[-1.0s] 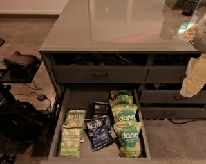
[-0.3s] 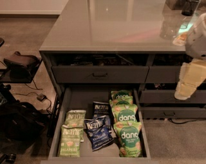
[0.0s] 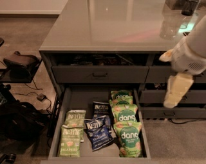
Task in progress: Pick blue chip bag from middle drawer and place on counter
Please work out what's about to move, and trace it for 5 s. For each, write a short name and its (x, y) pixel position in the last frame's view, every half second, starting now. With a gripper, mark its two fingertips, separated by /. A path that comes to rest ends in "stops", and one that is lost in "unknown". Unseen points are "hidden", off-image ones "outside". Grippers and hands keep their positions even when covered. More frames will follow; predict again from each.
robot gripper: (160, 59)/(168, 107) (140, 77)/(151, 118) (125, 88)/(138, 124) (113, 96)/(128, 130) (109, 102)/(124, 133) (104, 107)/(119, 137) (106, 109)/(117, 138) (107, 108)/(115, 138) (102, 110)/(108, 139) (95, 113)/(102, 140) (95, 112)/(100, 138)

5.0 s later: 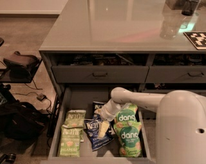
blue chip bag: (98, 133) (98, 133) (98, 133) (98, 136) (98, 140) (98, 142) (98, 141) (102, 136) (106, 126) (105, 108) (105, 90)
robot gripper: (95, 112)/(100, 138) (95, 113)/(99, 138) (94, 116)/(98, 141) (94, 121)/(97, 137) (94, 125)/(96, 134) (94, 128)/(96, 132) (95, 128)/(96, 131) (100, 123)/(101, 126) (105, 114)/(106, 118) (106, 95)/(108, 100) (108, 75)/(109, 81)

